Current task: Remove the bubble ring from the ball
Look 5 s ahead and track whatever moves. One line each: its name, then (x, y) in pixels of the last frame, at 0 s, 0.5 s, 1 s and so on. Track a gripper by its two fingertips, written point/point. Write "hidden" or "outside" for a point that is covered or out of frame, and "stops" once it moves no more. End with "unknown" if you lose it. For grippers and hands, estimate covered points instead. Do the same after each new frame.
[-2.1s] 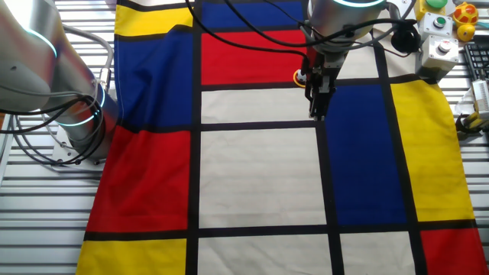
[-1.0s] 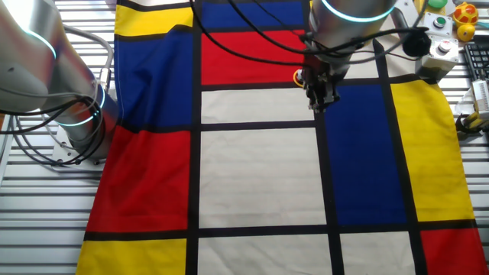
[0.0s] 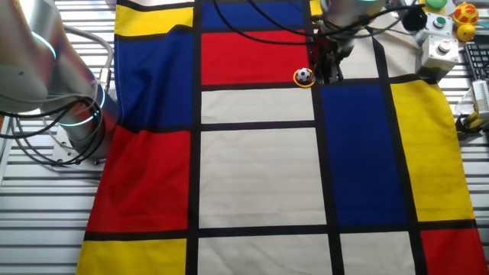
gripper: (316, 82)/(316, 82) (313, 75)/(313, 75) (312, 76)/(312, 76) (314, 77)/(314, 77) (314, 77)/(314, 77) (314, 75)/(314, 75) (309, 66)/(313, 72) (304, 63)/(311, 75) (303, 68)/(310, 80) stops

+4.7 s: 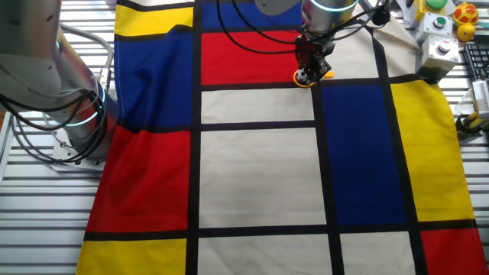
small black-and-white soccer ball: (303, 75) (304, 71) (300, 57) (296, 50) (293, 53) (292, 57) stops
gripper: (302, 72)/(309, 84) (304, 69)/(309, 78) (302, 53)/(306, 62) (297, 46)/(300, 55) (293, 54)/(296, 63) (292, 53)/(297, 64) (294, 44)/(301, 62) (302, 43)/(305, 50) (305, 49)/(305, 49) (302, 62)/(302, 62) (297, 67)/(297, 67)

